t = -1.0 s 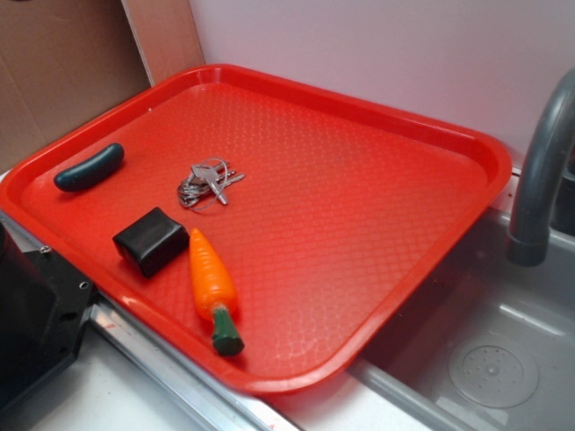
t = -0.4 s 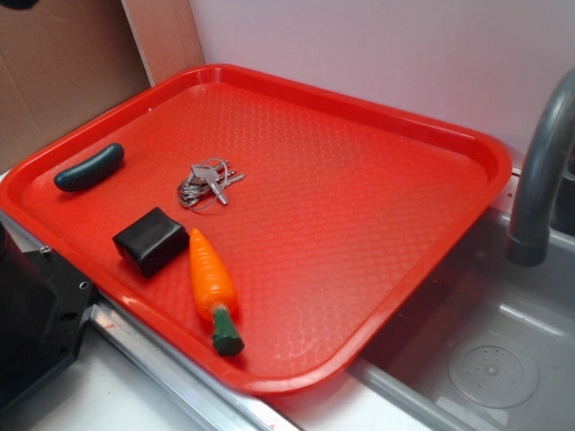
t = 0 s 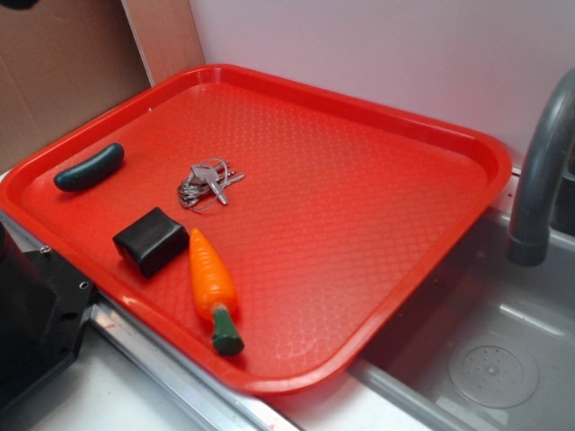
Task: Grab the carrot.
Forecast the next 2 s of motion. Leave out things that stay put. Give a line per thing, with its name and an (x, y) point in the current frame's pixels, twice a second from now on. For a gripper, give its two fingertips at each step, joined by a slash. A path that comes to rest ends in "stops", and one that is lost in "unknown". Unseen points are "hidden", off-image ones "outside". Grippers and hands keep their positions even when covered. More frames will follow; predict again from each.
orange toy carrot with green stem: (214, 289) (214, 289) (214, 289) (207, 265) (194, 224)
robot's right gripper: outside (94, 85)/(164, 100) (190, 199)/(264, 213) (198, 298)/(269, 315) (196, 289)/(249, 305)

